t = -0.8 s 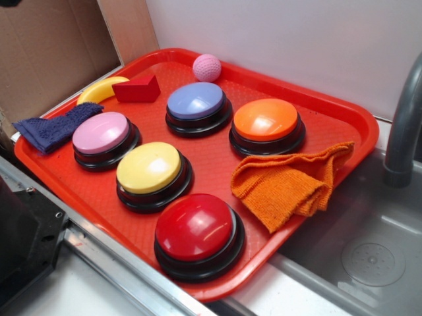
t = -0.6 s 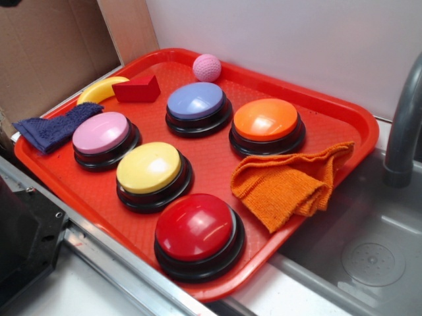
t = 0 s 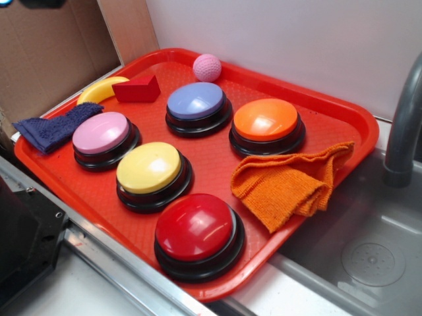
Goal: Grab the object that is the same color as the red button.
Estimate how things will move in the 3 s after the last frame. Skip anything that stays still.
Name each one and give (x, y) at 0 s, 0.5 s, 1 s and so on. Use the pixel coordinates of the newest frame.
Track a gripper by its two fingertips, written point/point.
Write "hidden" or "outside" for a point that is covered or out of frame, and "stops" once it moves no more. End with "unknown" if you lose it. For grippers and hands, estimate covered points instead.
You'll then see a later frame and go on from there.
robot's right gripper: (10, 5)/(55, 6) (64, 22)/(118, 11) (100, 51)/(146, 35) (120, 80)/(157, 60) (133, 96)/(169, 78) (138, 95)/(166, 80) (134, 85)/(157, 76)

